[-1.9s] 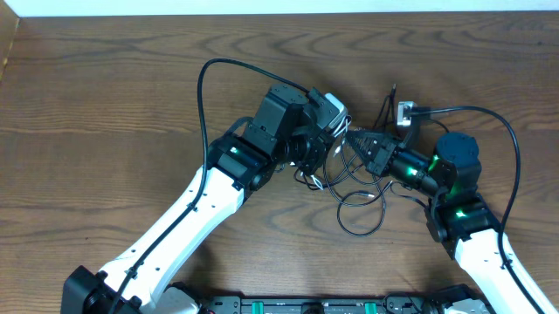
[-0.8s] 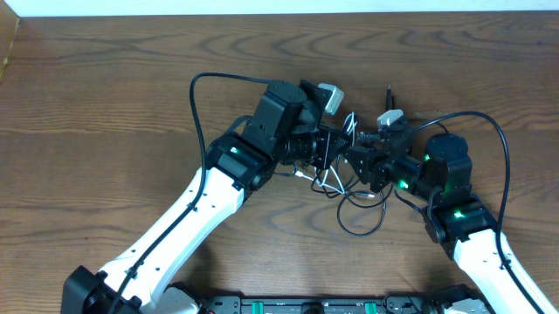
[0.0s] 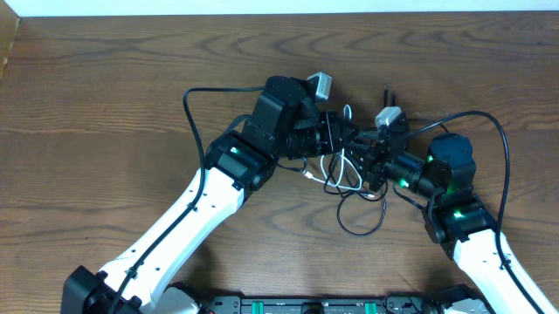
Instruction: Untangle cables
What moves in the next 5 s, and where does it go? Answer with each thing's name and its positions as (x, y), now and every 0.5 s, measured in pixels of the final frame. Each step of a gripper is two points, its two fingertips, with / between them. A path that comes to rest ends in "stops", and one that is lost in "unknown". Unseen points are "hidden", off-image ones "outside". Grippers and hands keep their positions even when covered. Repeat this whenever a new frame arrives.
white cable: (341, 164) (341, 164) (342, 164) (340, 158) (329, 154) (320, 152) (319, 149) (325, 138) (335, 130) stops
long black cable: (361, 172) (361, 172) (361, 172) (361, 170) (358, 171) (356, 171) (354, 170) (353, 168) (351, 167) stops
short black cable: (353, 167) (353, 167) (353, 167) (353, 164) (349, 165) (346, 166) (344, 165) (341, 164) (339, 163) (338, 162) (326, 161)
robot's left gripper: (357, 130)/(359, 130) (360, 133)/(361, 132) (362, 133)/(363, 132) (367, 127)/(368, 126) (340, 125)/(342, 125) (339, 140)/(340, 140) (317, 138)/(318, 138) (312, 140)/(314, 141) (302, 139)/(304, 140) (299, 137)/(300, 138) (286, 134)/(287, 135)
robot's right gripper: (339, 144)/(347, 136) (341, 139)/(341, 139) (337, 142)/(343, 135) (338, 134)/(338, 134) (345, 130)/(345, 130) (341, 132)/(341, 132) (342, 133)/(342, 133) (364, 110)/(364, 110) (392, 101)/(392, 101) (392, 121)/(392, 121) (402, 126)/(402, 126)

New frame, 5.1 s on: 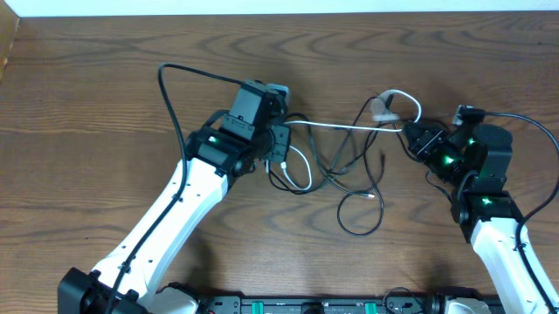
white cable: (335, 131) (297, 140) (241, 123) (210, 127) (214, 161) (213, 166) (212, 170) (211, 173) (211, 173) (213, 173) (218, 169)
long black cable: (348, 166) (339, 154) (286, 132) (258, 123) (264, 133) stops
short black cable: (323, 160) (297, 134) (238, 115) (212, 123) (234, 173) stops
robot's left gripper: (279, 133)/(280, 133) (258, 104)/(259, 105) (175, 49)/(177, 50) (191, 96)/(193, 96) (213, 118)/(238, 122) (212, 126)/(242, 131) (208, 132)/(242, 136) (205, 144)/(238, 146) (214, 147)/(247, 148) (225, 157)/(257, 159) (246, 159)/(247, 160)
robot's right gripper: (407, 125)/(407, 125) (397, 117)/(419, 135) (392, 125)/(415, 143) (392, 126)/(415, 143) (391, 127)/(414, 144) (390, 132)/(413, 150) (389, 135)/(413, 154) (392, 137)/(415, 157) stops

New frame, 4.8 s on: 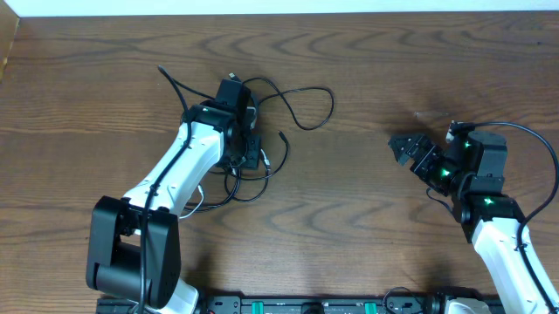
white cable: (217, 173) (220, 164) (223, 155) (232, 146) (242, 136) (253, 133) (267, 138) (271, 140) (271, 140) (288, 132) (328, 115)
long black cable: (262, 134) (262, 134) (262, 134) (263, 134) (263, 133) (265, 132) (266, 131) (267, 131) (268, 130) (271, 129) (281, 128)
short black cable: (234, 174) (237, 173) (240, 171) (246, 173) (252, 175) (259, 177) (269, 179) (273, 180) (275, 180) (287, 183) (301, 183)
robot's left gripper: (238, 159)/(255, 161) (249, 157)/(250, 157) (247, 112)/(248, 112) (250, 90)/(251, 90) (278, 82)/(279, 82) (325, 100)/(327, 100) (341, 108)/(342, 109) (331, 98)/(340, 104) (266, 96)/(301, 103) (235, 113)/(271, 116) (233, 120)/(268, 123)
robot's right gripper: (393, 139)/(417, 159) (393, 139)/(417, 160) (396, 142)/(414, 157) (347, 140)/(371, 133) (293, 158)/(319, 134) (281, 145)/(308, 117) (290, 125)/(298, 116) (293, 124)/(293, 124) (294, 120)/(294, 120) (329, 90)/(329, 90) (386, 19)/(386, 19)

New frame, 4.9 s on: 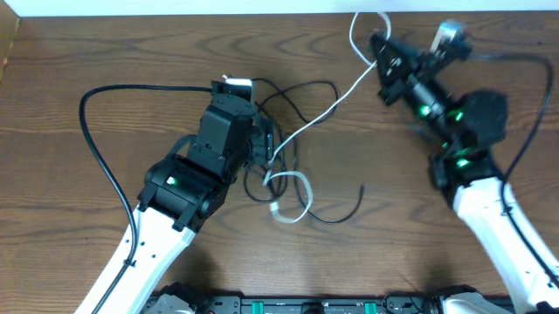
white cable: (321, 117) (355, 108) (390, 99) (426, 91) (463, 92) (489, 103) (490, 110) (491, 118) (494, 125) hidden (535, 132)
long black cable: (279, 129) (286, 126) (293, 122) stops
short black cable: (297, 183) (317, 181) (337, 180) stops
robot's right gripper: (376, 34)/(376, 34) outside outside outside outside outside outside outside outside outside outside

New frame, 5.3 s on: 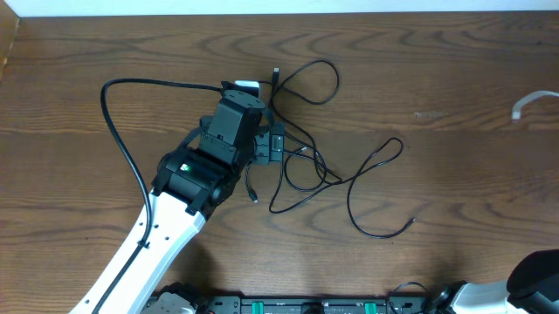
white cable: (537, 98) hidden hidden (557, 154) (557, 154) (557, 154) (557, 154) (557, 154) hidden (557, 154) (557, 154)
robot's right gripper: outside outside outside outside outside outside outside (467, 77)/(501, 90) (388, 95)/(424, 94) (343, 110)/(381, 98) (340, 107)/(378, 93)

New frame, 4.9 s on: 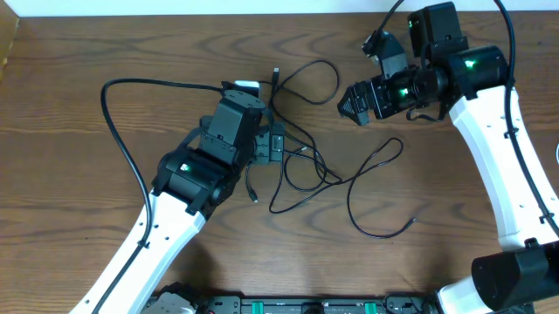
short black cable: (339, 183) (339, 183) (339, 183) (339, 183) (339, 183) (339, 183) (337, 187) (337, 187) (337, 189) (335, 194) (335, 194)
robot's left gripper: (229, 123)/(277, 128) (229, 123)/(277, 128) (227, 125)/(275, 131) (187, 121)/(234, 123) (170, 122)/(217, 120) stops
robot's right gripper: (340, 107)/(378, 93) (341, 106)/(378, 92) (334, 114)/(371, 101) (334, 116)/(370, 103) (333, 114)/(369, 100) (308, 152)/(339, 131) (299, 200)/(324, 174) (298, 217)/(316, 187) (308, 227)/(316, 192) (314, 214)/(314, 214) (320, 212)/(322, 203)

